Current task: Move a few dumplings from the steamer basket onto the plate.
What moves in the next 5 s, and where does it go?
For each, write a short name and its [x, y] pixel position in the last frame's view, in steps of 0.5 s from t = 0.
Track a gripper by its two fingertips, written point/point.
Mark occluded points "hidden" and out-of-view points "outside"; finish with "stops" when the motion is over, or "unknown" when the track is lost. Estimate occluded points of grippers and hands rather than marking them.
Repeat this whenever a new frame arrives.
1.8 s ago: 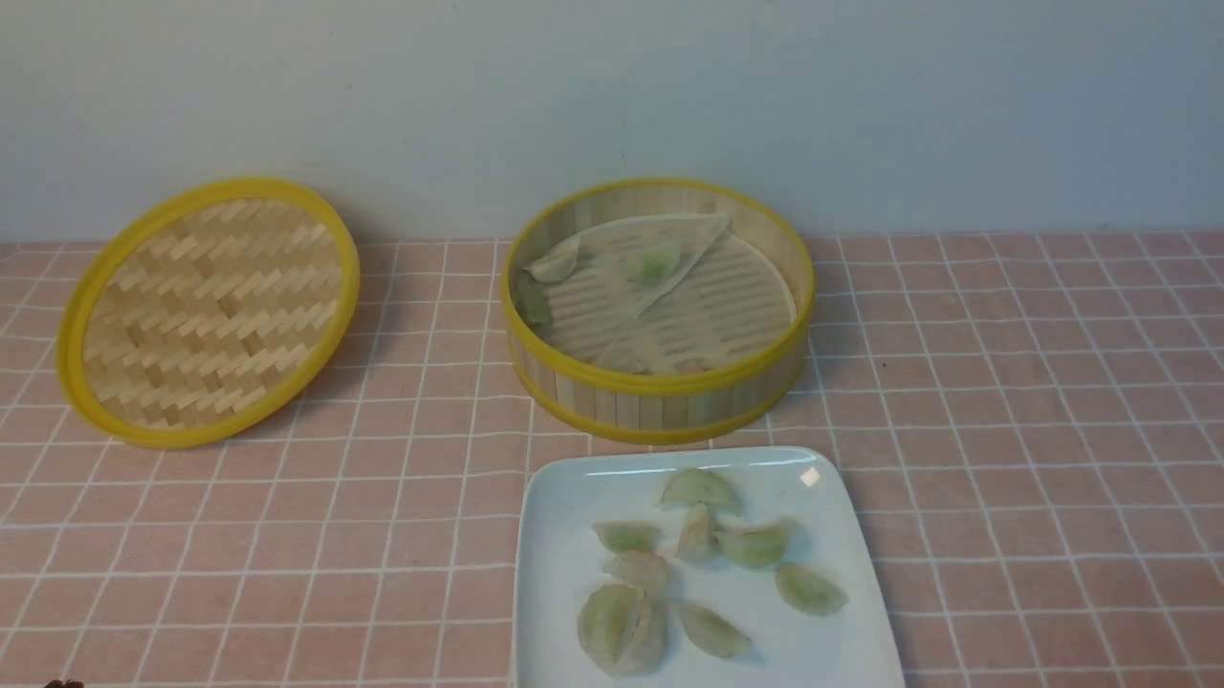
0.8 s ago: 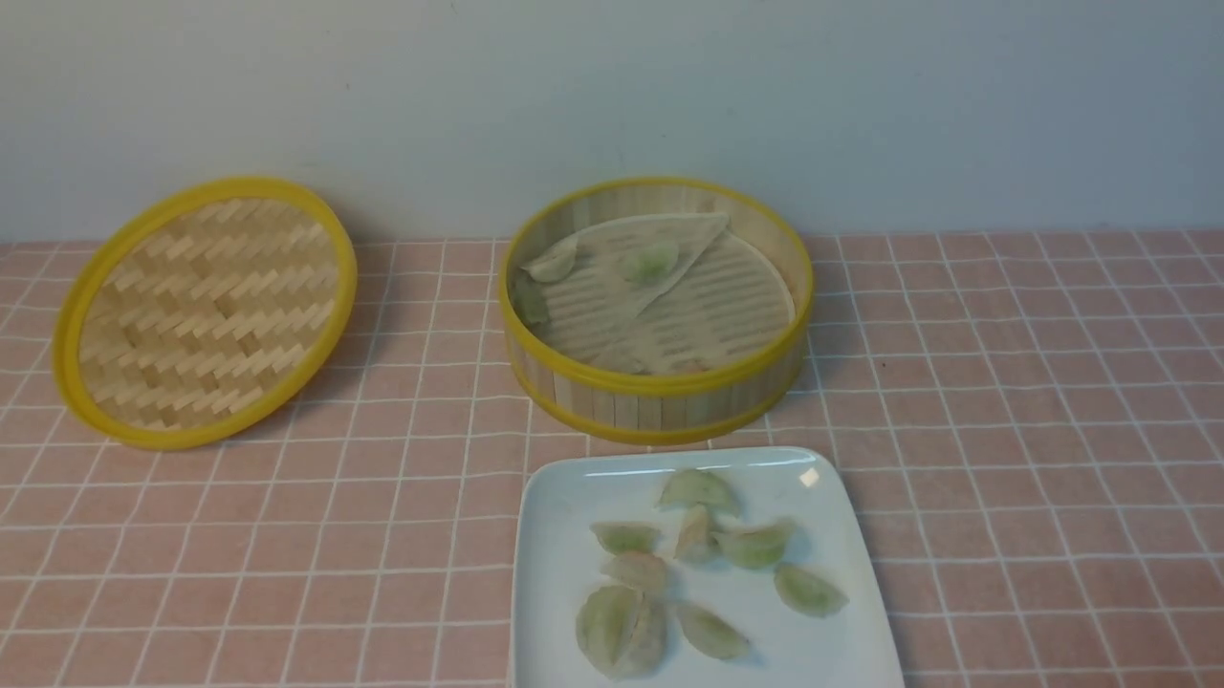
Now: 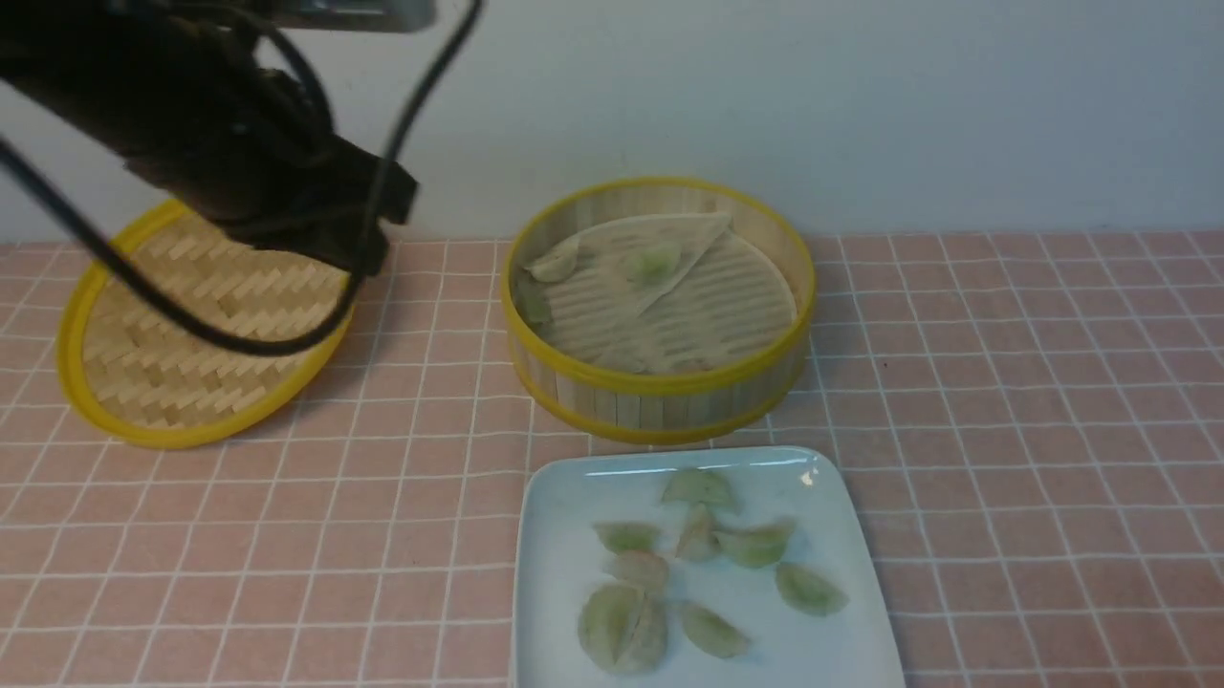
pale white dumpling: [555, 262] hidden hidden hidden hidden [558, 260] hidden hidden [587, 209] [596, 428] [589, 507]
robot's left gripper: [372, 256]/[372, 256] [548, 211]/[548, 211] [561, 247]/[589, 264] [559, 254]/[580, 272] [559, 213]/[559, 213] [566, 232]/[579, 243] [561, 253]/[593, 278] [555, 260]/[574, 272] [629, 131]/[652, 136] [605, 470]/[629, 483] [607, 488]/[636, 505]

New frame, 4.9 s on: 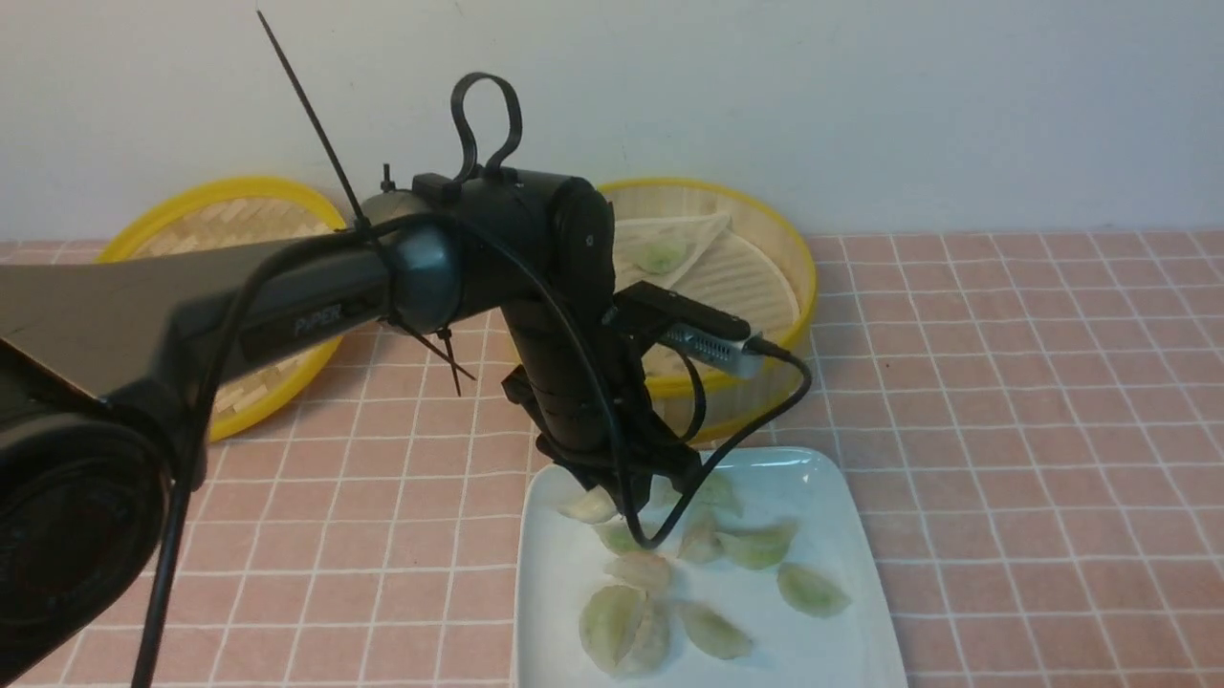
robot's left gripper: [614, 491]/[637, 504] [609, 348]/[661, 367] [555, 258]/[586, 265] [544, 304]/[575, 311] [619, 300]/[646, 307] [539, 309]/[562, 315] [624, 313]/[646, 318] [546, 317]/[569, 322] [539, 285]/[560, 293] [538, 261]/[559, 270] [529, 318]/[551, 324]

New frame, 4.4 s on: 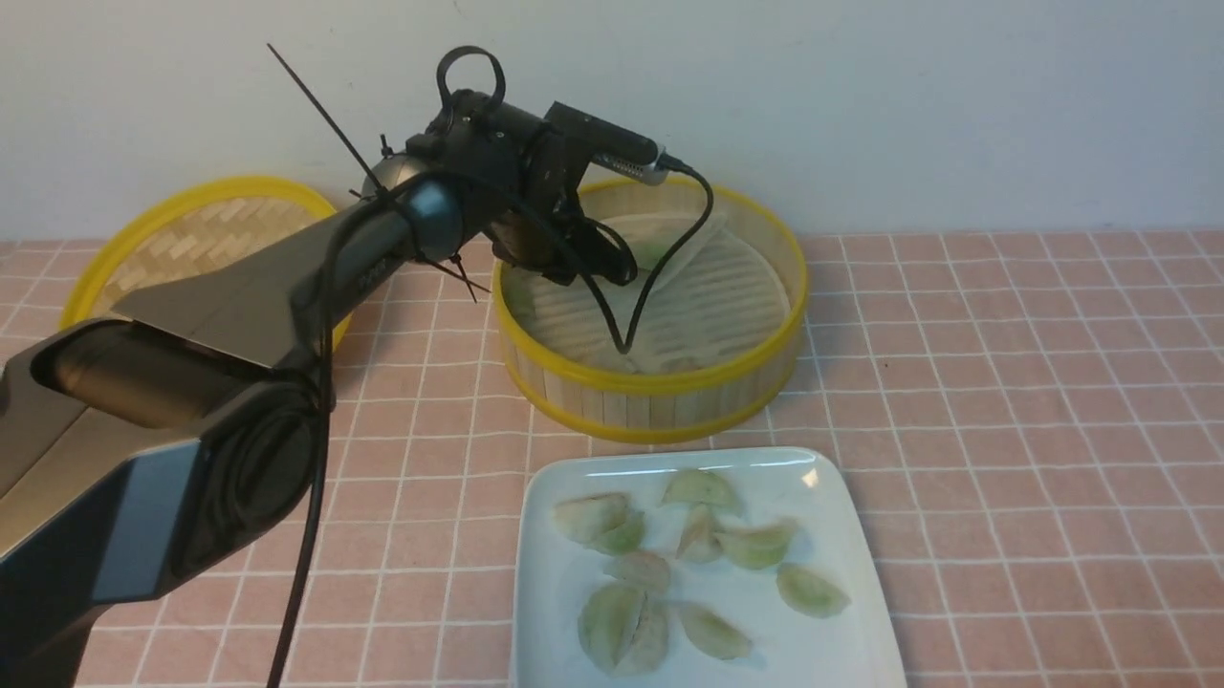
green dumpling: [522, 319] [518, 326] [513, 333] hidden [516, 346] [516, 348] [515, 350] [514, 352] [520, 361] stops
yellow-rimmed bamboo steamer basket: [650, 310] [646, 314] [642, 318] [638, 321] stops
robot's left gripper: [548, 257]/[569, 266] [518, 306]/[539, 314] [622, 312]/[643, 317] [514, 312]/[536, 320] [626, 335]/[646, 341] [524, 304]/[546, 313] [508, 299]/[557, 316] [505, 325]/[555, 342] [575, 300]/[575, 300] [581, 277]/[589, 279] [524, 319]/[574, 333]

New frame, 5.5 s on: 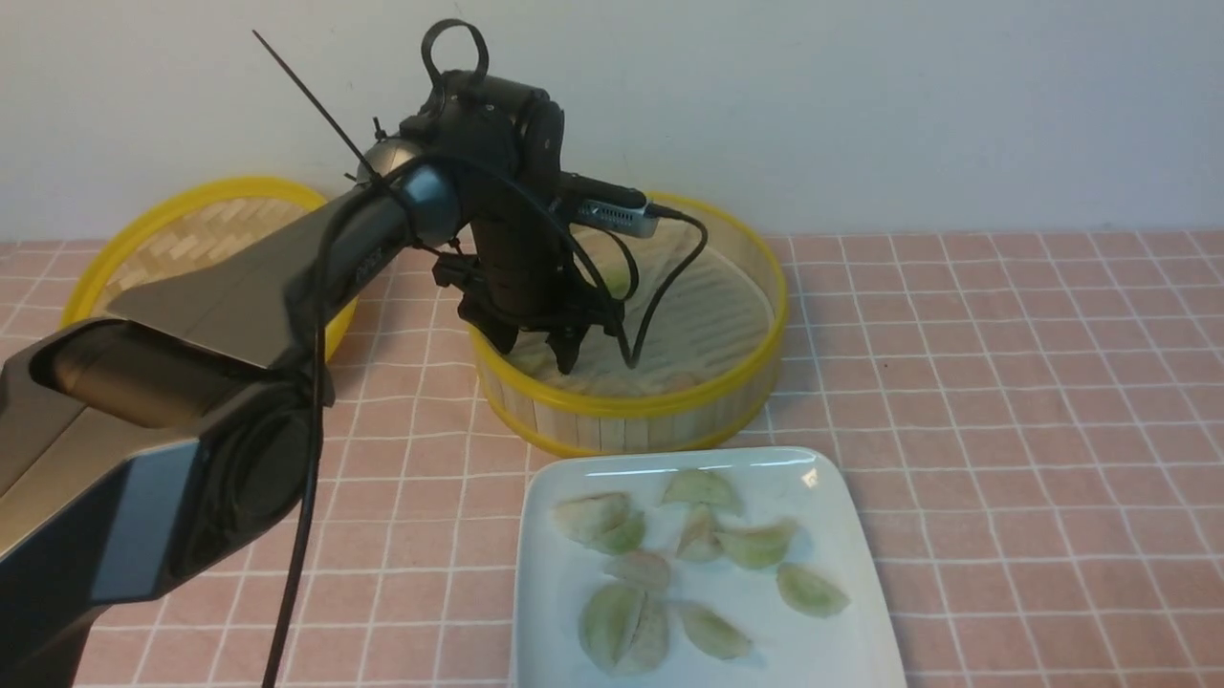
green dumpling: [526, 363] [518, 355] [551, 341] [696, 546] [696, 583] stops
robot's left gripper: [512, 348]/[562, 364] [522, 344]/[539, 350] [526, 336]/[547, 341] [722, 535]/[742, 546] [716, 480]/[749, 501] [504, 340]/[504, 340] [326, 486]/[326, 486] [202, 517]/[202, 517] outside outside outside

